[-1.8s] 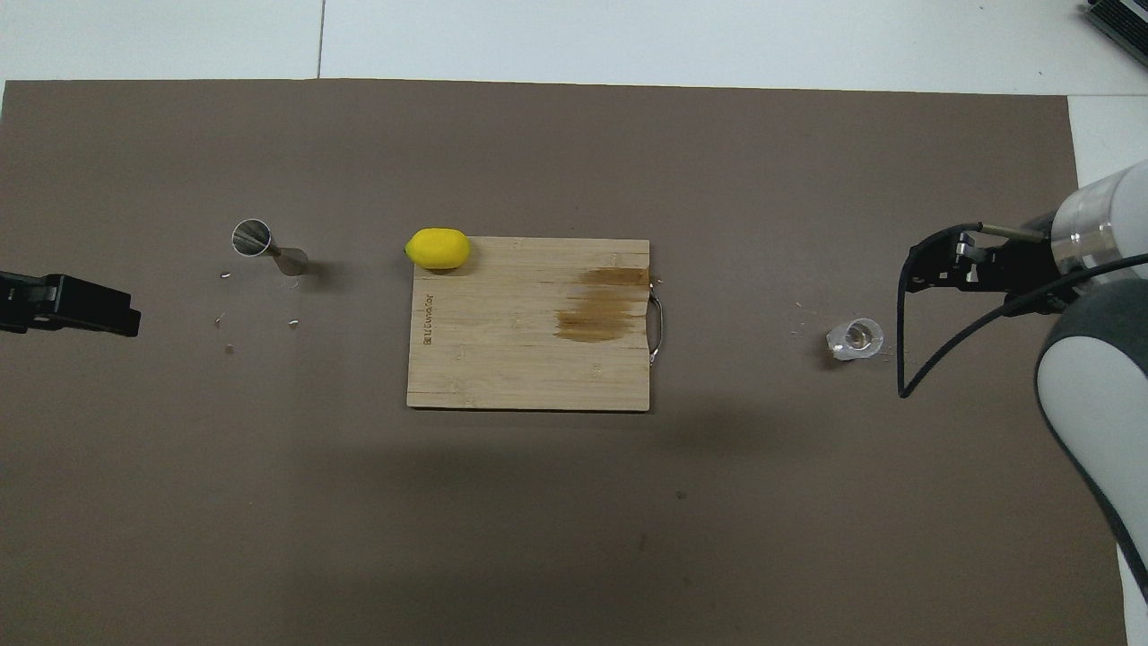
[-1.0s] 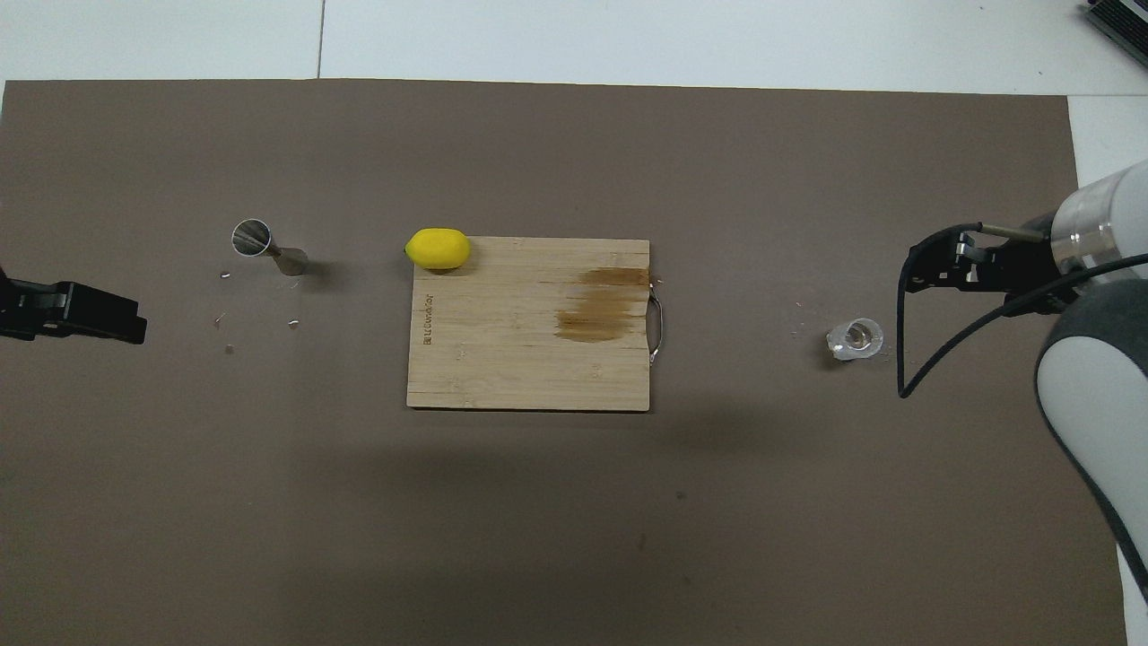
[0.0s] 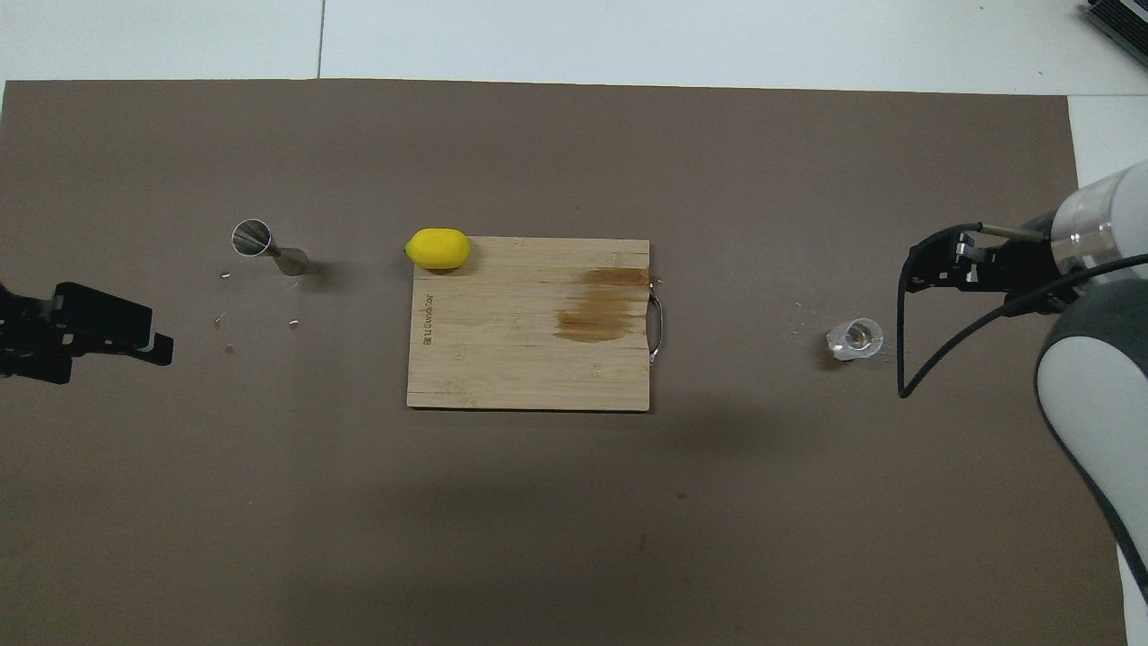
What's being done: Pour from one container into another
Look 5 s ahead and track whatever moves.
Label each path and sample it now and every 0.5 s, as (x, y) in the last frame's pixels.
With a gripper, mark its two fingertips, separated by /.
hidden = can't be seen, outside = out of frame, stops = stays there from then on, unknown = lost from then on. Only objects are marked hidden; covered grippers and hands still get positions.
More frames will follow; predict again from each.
metal jigger: (267, 248) (267, 248) (267, 248) (267, 248) (267, 248) (267, 248) (267, 248) (267, 248) (267, 248) (275, 245) (294, 238)
robot's left gripper: (161, 355)/(63, 372) (200, 253)/(138, 314) (200, 164)/(198, 246) (197, 213)/(203, 278) (229, 217)/(238, 280) (234, 213)/(246, 278) (240, 212)/(252, 278) (245, 206)/(260, 270) (249, 209)/(263, 273) (259, 222)/(268, 258) (268, 221)/(276, 255)
robot's right gripper: (1004, 304)/(913, 282) (1004, 304)/(913, 282) (1004, 304)/(913, 282) (1004, 304)/(913, 282) (1004, 304)/(913, 282) (1004, 304)/(913, 282) (1016, 313)/(923, 295) (1030, 317)/(933, 318) (1034, 312)/(939, 313) (1037, 303)/(943, 299) (1031, 289)/(937, 281)

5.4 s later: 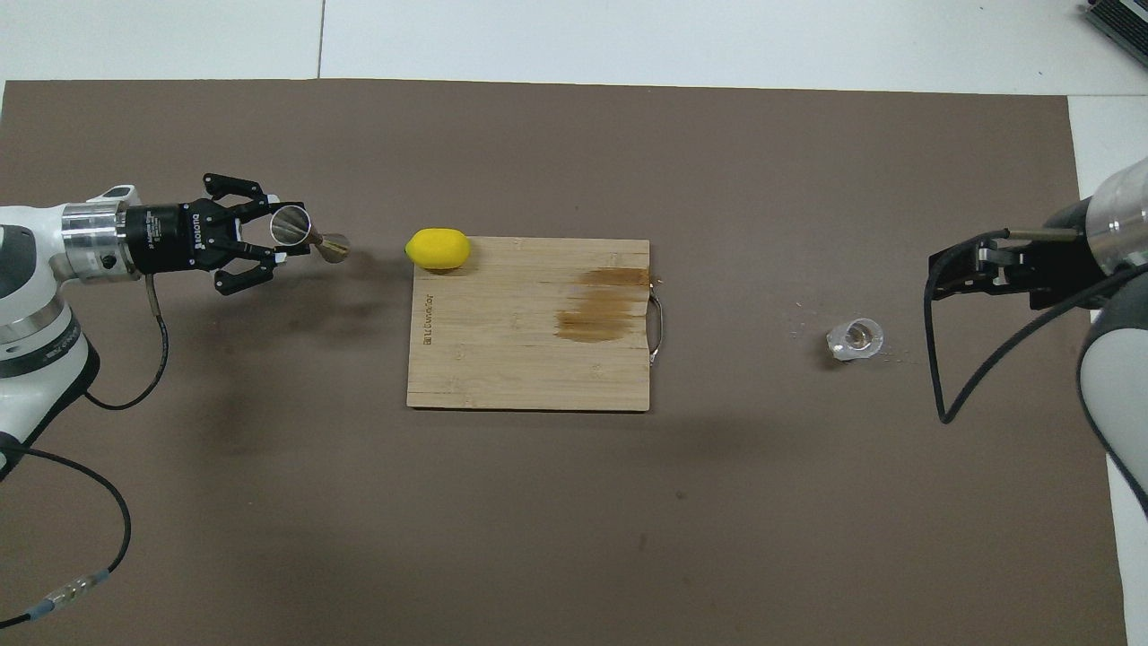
metal jigger: (307, 233) (408, 218) (514, 215) (591, 238) (593, 255) (593, 260) (596, 262) (593, 266) stops
robot's left gripper: (301, 209)/(306, 245) (396, 187)/(397, 227) (521, 186)/(525, 225) (600, 216)/(609, 253) (594, 231)/(604, 266) (591, 232)/(603, 265) (601, 239)/(614, 272) (590, 231)/(608, 277) (579, 223)/(598, 287) (554, 204)/(564, 280) (482, 208)/(468, 284)
robot's right gripper: (1031, 297)/(936, 288) (1036, 301)/(937, 291) (1040, 302)/(941, 292) (1041, 302)/(942, 292) (1041, 302)/(942, 292) (1037, 302)/(937, 293) (1038, 303)/(939, 293) (1059, 301)/(959, 288) (1088, 294)/(985, 278) (1082, 293)/(980, 278) (1095, 293)/(991, 277)

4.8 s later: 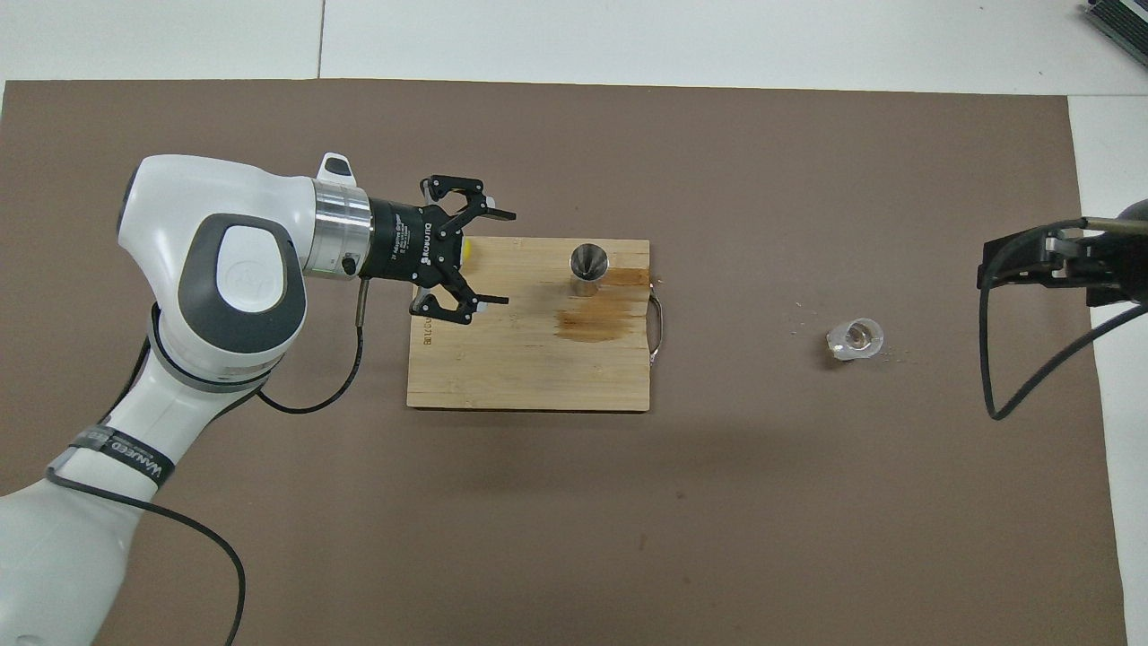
robot's left gripper: (511, 217)/(505, 294) (414, 169)/(387, 242) (313, 132)/(264, 192) (239, 197)/(152, 208) (177, 301)/(75, 297) (159, 323)/(58, 324) (131, 316)/(29, 319) (132, 322)/(29, 324) stops
robot's right gripper: (1089, 293)/(985, 277) (1099, 294)/(996, 277) (1071, 312)/(986, 256) (1033, 330)/(989, 245) (962, 319)/(949, 242) (941, 330)/(936, 262) (916, 338)/(910, 274) (905, 353)/(897, 291) (882, 371)/(874, 310) (871, 378)/(863, 317) (862, 379)/(853, 318)

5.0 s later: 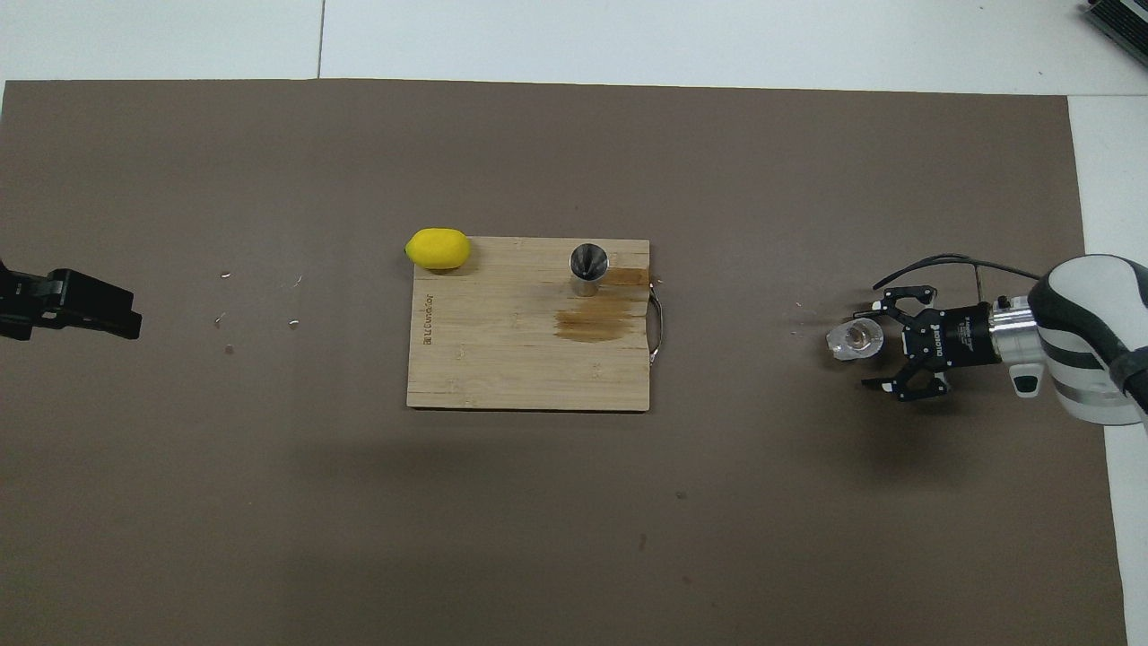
small clear glass: (854, 339) (854, 339) (854, 340) (854, 346) (856, 343) (846, 313) (798, 274) (746, 250) (690, 231) (650, 235) (636, 237)
robot's right gripper: (861, 379)/(853, 319) (856, 380)/(848, 320) (853, 377)/(846, 323) (848, 364)/(844, 332) (850, 362)/(846, 329) (842, 336)/(840, 302) (793, 296)/(794, 261) (742, 274)/(745, 238) (689, 258)/(695, 222) (653, 261)/(658, 225) (649, 261)/(652, 224)

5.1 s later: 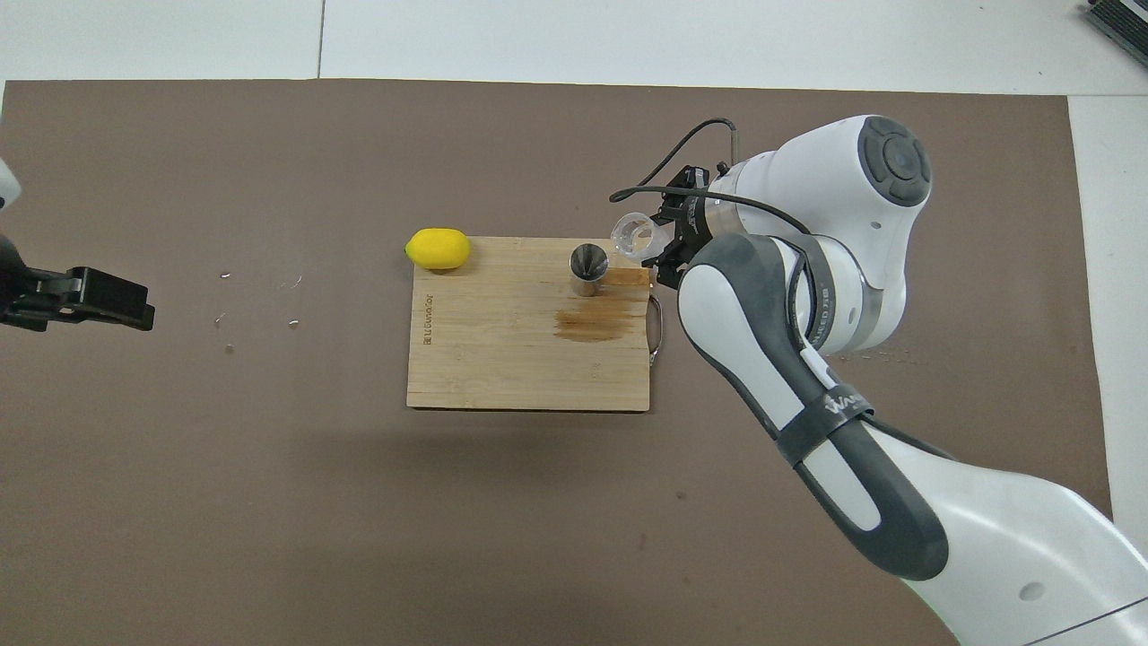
small clear glass: (635, 237) (630, 251) (625, 257) (621, 257) (623, 259) (621, 260) (616, 260) (615, 260) (619, 252) (625, 242) (636, 230)

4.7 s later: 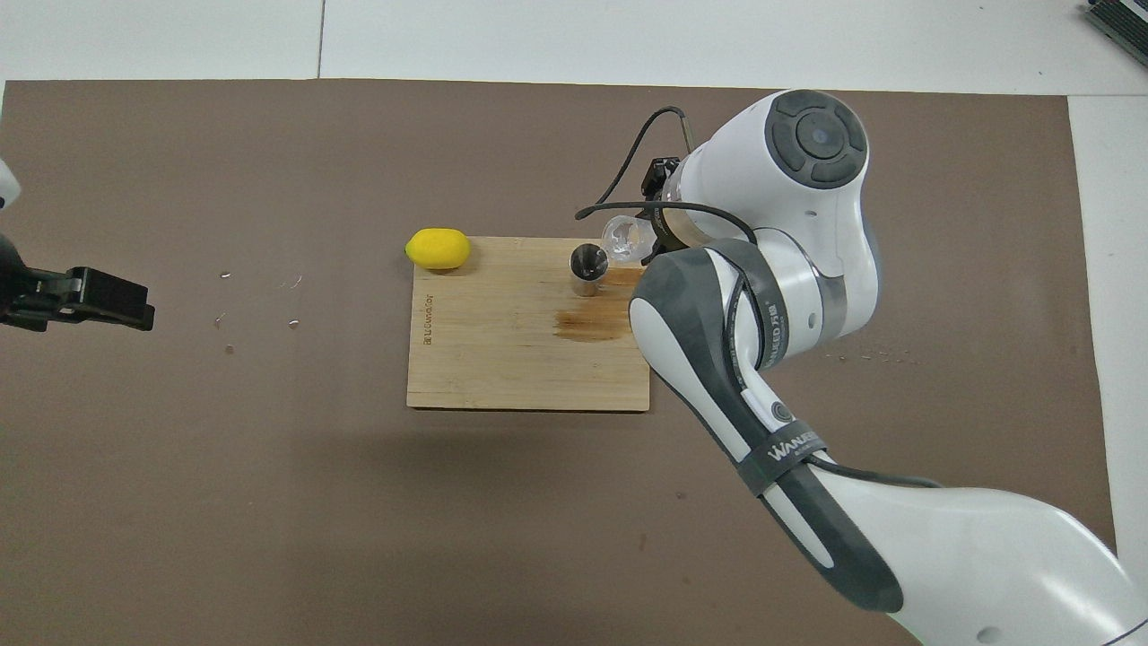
small clear glass: (628, 239) (642, 226) (677, 217) (750, 230) (782, 255) (813, 281) (839, 301) stops
robot's left gripper: (143, 318)/(42, 319) (143, 318)/(42, 319) (143, 318)/(42, 319) (143, 318)/(42, 320) (143, 318)/(42, 320) (143, 318)/(42, 320) (143, 318)/(42, 320) (143, 318)/(42, 320) (145, 318)/(44, 319) (284, 289)/(190, 297) (400, 284)/(317, 306)
robot's right gripper: (649, 258)/(643, 220) (655, 250)/(653, 212) (683, 243)/(683, 206) (756, 257)/(755, 222) (810, 296)/(807, 264) (831, 313)/(828, 281) (836, 324)/(832, 287) (859, 337)/(850, 279) (919, 344)/(889, 289) (950, 327)/(897, 288) (904, 314)/(839, 287)

